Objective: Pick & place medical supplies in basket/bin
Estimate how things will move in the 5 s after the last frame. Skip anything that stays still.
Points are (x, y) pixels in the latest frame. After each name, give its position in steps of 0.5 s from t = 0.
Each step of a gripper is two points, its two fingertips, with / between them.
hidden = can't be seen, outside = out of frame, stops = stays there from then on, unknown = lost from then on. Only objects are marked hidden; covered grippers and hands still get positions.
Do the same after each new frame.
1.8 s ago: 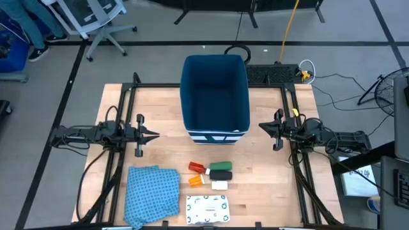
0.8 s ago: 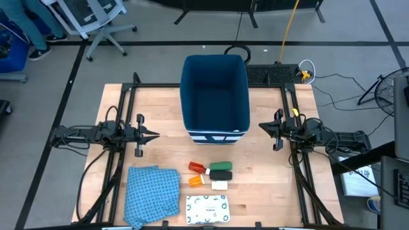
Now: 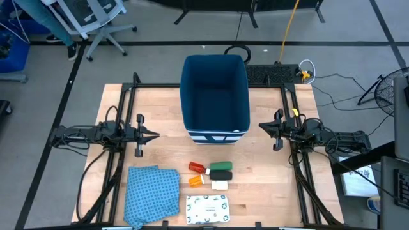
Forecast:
robot's left gripper: (159, 134)/(159, 136) (159, 134)/(159, 136) (159, 134)/(159, 136) (159, 134)/(159, 136) (159, 134)/(159, 136) (157, 126)/(157, 127) (171, 128)/(171, 130) (192, 152)/(192, 154) (196, 165)/(195, 168) (200, 162)/(196, 174) (197, 161)/(193, 172)
robot's right gripper: (259, 126)/(259, 126) (259, 126)/(259, 126) (259, 126)/(259, 126) (259, 126)/(259, 126) (259, 125)/(259, 125) (259, 126)/(259, 126) (261, 123)/(261, 123) (262, 114)/(262, 114) (262, 115)/(262, 115) stops

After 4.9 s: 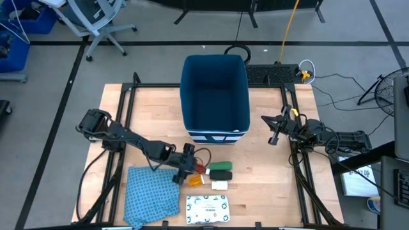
red bottle with white cap: (199, 168) (199, 169) (200, 170) (199, 165) (181, 148) (164, 131) (182, 111) (209, 90) (221, 94) (220, 111) (217, 117)
robot's left gripper: (197, 162)/(193, 173) (197, 164)/(193, 173) (200, 164)/(197, 172) (198, 161)/(195, 168) (173, 135)/(171, 144) (162, 126)/(162, 134) (156, 102)/(159, 108) (195, 75)/(199, 82) (217, 91)/(218, 97) (216, 108)/(216, 114) (215, 111)/(215, 118)

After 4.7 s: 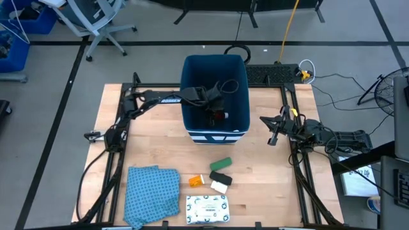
robot's left gripper: (215, 112)/(215, 118) (215, 106)/(215, 117) (190, 93)/(191, 109) (169, 120)/(169, 120) (169, 130)/(169, 130) (170, 128)/(170, 129) (170, 128)/(171, 130) (170, 128)/(171, 130) (170, 128)/(171, 130) (170, 129)/(171, 131) (171, 132)/(171, 134)
robot's right gripper: (260, 119)/(260, 119) (260, 119)/(260, 119) (259, 119)/(259, 119) (259, 119)/(259, 119) (259, 119)/(259, 119) (261, 124)/(261, 124) (247, 142)/(247, 142) (228, 167)/(227, 164) (219, 164)/(217, 155) (222, 163)/(219, 155) (223, 164)/(221, 156)

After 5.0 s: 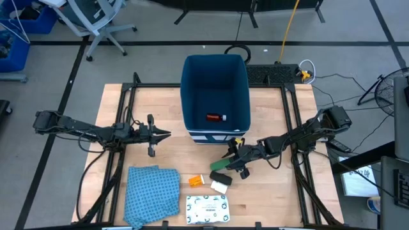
green bandage roll: (220, 164) (220, 165) (219, 166) (229, 169) (247, 170) (250, 156) (234, 121) (218, 102) (211, 114) (211, 119) (213, 105)
robot's right gripper: (223, 164)/(221, 156) (225, 165)/(222, 157) (222, 167)/(219, 160) (227, 165)/(226, 161) (252, 170)/(249, 166) (257, 160)/(255, 156) (237, 126)/(236, 122) (222, 98)/(222, 95) (215, 111)/(214, 108) (217, 119)/(216, 116) (217, 105)/(216, 98)

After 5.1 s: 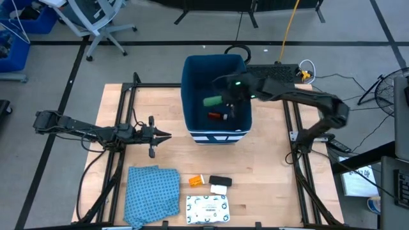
green bandage roll: (214, 101) (252, 94) (237, 108) (223, 122) (226, 127) (224, 127) stops
robot's left gripper: (171, 135)/(172, 137) (171, 134)/(171, 136) (171, 133)/(171, 136) (171, 134)/(171, 136) (171, 134)/(171, 136) (171, 134)/(171, 136) (171, 134)/(171, 136) (171, 130)/(171, 132) (185, 153)/(185, 154) (192, 164)/(194, 172) (198, 173)/(200, 188)
robot's right gripper: (220, 101)/(219, 94) (247, 94)/(247, 87) (223, 104)/(223, 99) (217, 105)/(218, 91) (250, 113)/(249, 107) (267, 136)/(267, 136) (262, 139)/(262, 139) (260, 140)/(260, 140) (258, 137)/(258, 137) stops

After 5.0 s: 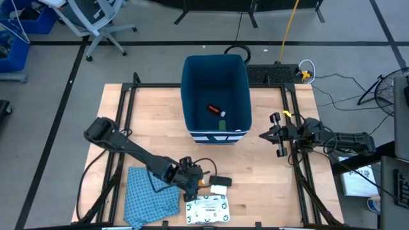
orange pill bottle: (197, 181) (197, 181) hidden hidden (173, 147) (162, 131) (159, 121) (172, 103) (210, 80) (221, 93) (226, 104)
robot's left gripper: (198, 173)/(200, 188) (197, 175)/(199, 188) (198, 175)/(199, 182) (194, 163)/(193, 173) (176, 138)/(176, 149) (163, 124)/(164, 133) (165, 123)/(165, 131) (172, 101)/(174, 109) (210, 78)/(212, 85) (224, 96)/(226, 103) (224, 103)/(225, 111)

